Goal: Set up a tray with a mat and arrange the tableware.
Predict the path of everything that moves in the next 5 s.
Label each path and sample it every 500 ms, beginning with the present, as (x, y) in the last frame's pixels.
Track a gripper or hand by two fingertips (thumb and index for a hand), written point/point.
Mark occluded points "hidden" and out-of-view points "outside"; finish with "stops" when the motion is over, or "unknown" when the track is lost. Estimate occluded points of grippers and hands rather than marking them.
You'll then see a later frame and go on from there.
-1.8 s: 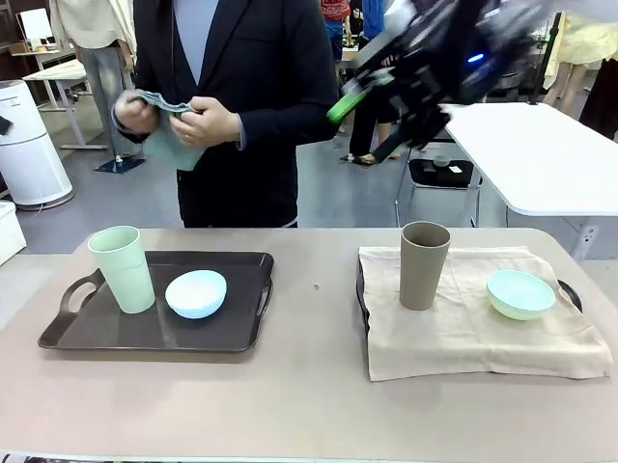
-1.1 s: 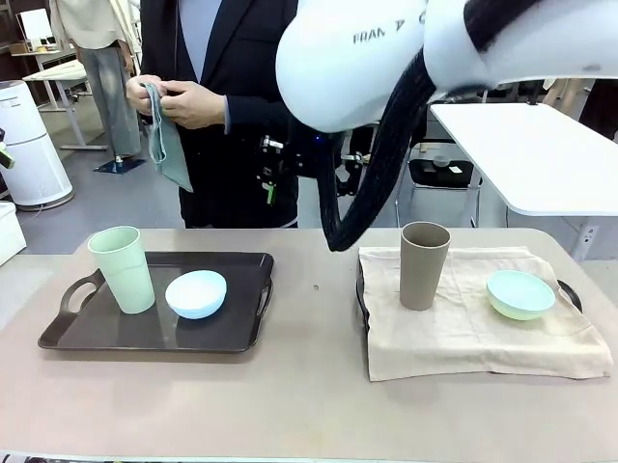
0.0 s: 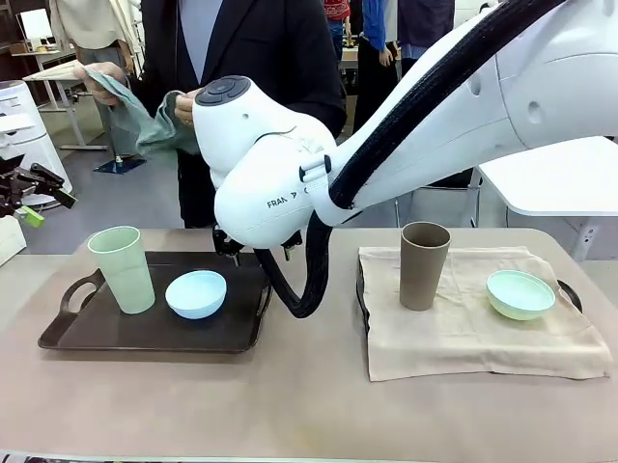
teal cloth mat: (150, 121) (147, 127) (141, 125) (149, 134) (157, 142) (163, 145) (171, 140) (158, 144) (143, 148) (139, 141) (140, 132)
hand on the left: (78, 71)/(93, 77) (43, 38)/(64, 46) (100, 21)/(111, 35) (116, 32)/(121, 44) (131, 43)/(130, 53) (141, 52)/(139, 61) (143, 55)/(147, 63) (122, 55)/(133, 64) (81, 46)/(104, 58) (33, 38)/(78, 50) (22, 30)/(55, 54)
hand on the right: (185, 95)/(176, 100) outside outside outside outside (143, 54)/(143, 63) (151, 55)/(154, 65) (156, 70)/(154, 76) (176, 84)/(171, 86) (203, 78)/(195, 80) (230, 89)/(219, 93)
robot's left gripper: (40, 223)/(72, 205) (45, 226)/(78, 206) (39, 252)/(77, 225) (40, 253)/(76, 226) (37, 256)/(74, 231) (33, 258)/(72, 234) (34, 257)/(73, 234) (34, 257)/(73, 234) (45, 265)/(80, 242) (92, 276)/(116, 252) (92, 279)/(117, 256)
robot's right gripper: (285, 257)/(240, 261) (279, 266)/(235, 269) (255, 275)/(210, 276) (256, 290)/(212, 292) (252, 295)/(208, 298) (248, 292)/(204, 294) stops

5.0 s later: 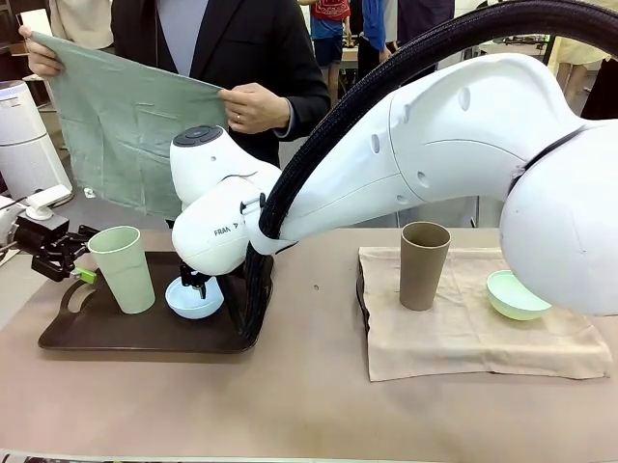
light green cup: (123, 269) (125, 269) (127, 269) (125, 270) (123, 270) (119, 268) (103, 255) (50, 199) (41, 192) (43, 197) (45, 202)
light blue bowl: (196, 294) (196, 294) (195, 294) (192, 295) (188, 295) (186, 294) (182, 280) (167, 226) (163, 215) stops
teal cloth mat: (140, 132) (144, 138) (150, 143) (163, 145) (176, 147) (176, 137) (170, 129) (172, 157) (167, 202) (161, 252) (156, 302)
hand on the left: (22, 30)/(55, 54) (75, 23)/(89, 47) (116, 24)/(116, 47) (114, 57)/(116, 77) (112, 91)/(117, 107) (92, 83)/(102, 96) (65, 61)/(80, 74) (59, 97)/(74, 111) (62, 154)/(64, 174) (66, 217)/(53, 244) (71, 280)/(41, 313)
hand on the right: (230, 89)/(219, 93) (237, 121)/(232, 134) (240, 140)/(240, 159) (226, 104)/(229, 120) (211, 68)/(218, 81) (222, 51)/(224, 59) (244, 47)/(238, 51) outside outside outside (232, 302)/(238, 328)
robot's left gripper: (92, 279)/(117, 256) (105, 286)/(132, 263) (113, 291)/(142, 267) (128, 293)/(147, 277) (124, 294)/(145, 275) (129, 288)/(136, 282) (100, 282)/(128, 259) (32, 219)/(69, 191) (42, 234)/(78, 207) stops
robot's right gripper: (248, 292)/(205, 294) (245, 293)/(202, 295) (241, 295)/(198, 297) (225, 297)/(209, 297) (224, 297)/(207, 297) (213, 292)/(211, 292) (213, 283)/(210, 283) (201, 214)/(199, 214) stops

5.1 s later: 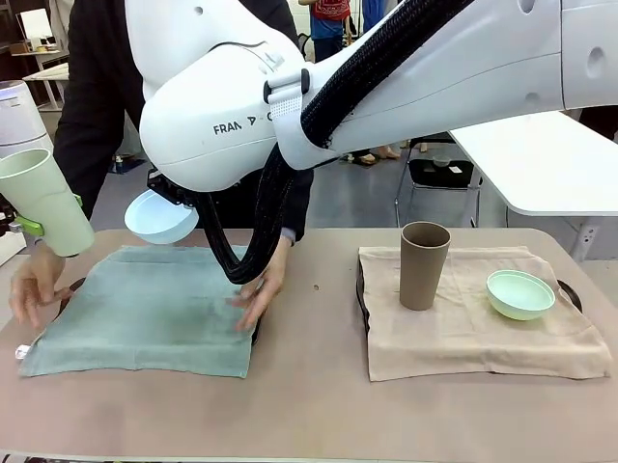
light green cup: (45, 203) (46, 202) (46, 202) (46, 202) (57, 209) (102, 239) (118, 250) (118, 262) (115, 266) stops
light blue bowl: (161, 216) (161, 216) (161, 216) (161, 216) (166, 221) (190, 247) (207, 278) (214, 290) (217, 293) stops
hand on the left: (71, 292)/(39, 327) (94, 258)/(72, 284) (117, 225)/(106, 242) (134, 205)/(132, 216) outside (169, 222)/(163, 234) (178, 223)/(172, 235) (185, 223)/(179, 235) (190, 223)/(184, 235) (189, 223)/(184, 235) (175, 223)/(170, 235)
hand on the right: (232, 302)/(238, 328) (252, 263)/(257, 283) (272, 225)/(277, 238) (287, 204)/(290, 213) (290, 224)/(297, 237) (303, 225)/(308, 236) outside outside outside outside outside
robot's left gripper: (42, 231)/(77, 204) (42, 231)/(77, 204) (42, 231)/(77, 204) (42, 231)/(77, 204) (43, 232)/(78, 205) (107, 272)/(134, 247) (123, 280)/(146, 254) (117, 287)/(140, 262) (111, 292)/(138, 265) (91, 293)/(122, 267) (62, 271)/(88, 244)
robot's right gripper: (201, 215)/(198, 215) (201, 215)/(198, 215) (201, 215)/(198, 215) (201, 215)/(198, 215) (201, 215)/(198, 215) (225, 251)/(222, 251) (238, 280)/(236, 280) (242, 291)/(239, 291) (250, 293)/(228, 293) (263, 283)/(218, 285) (282, 277)/(232, 281)

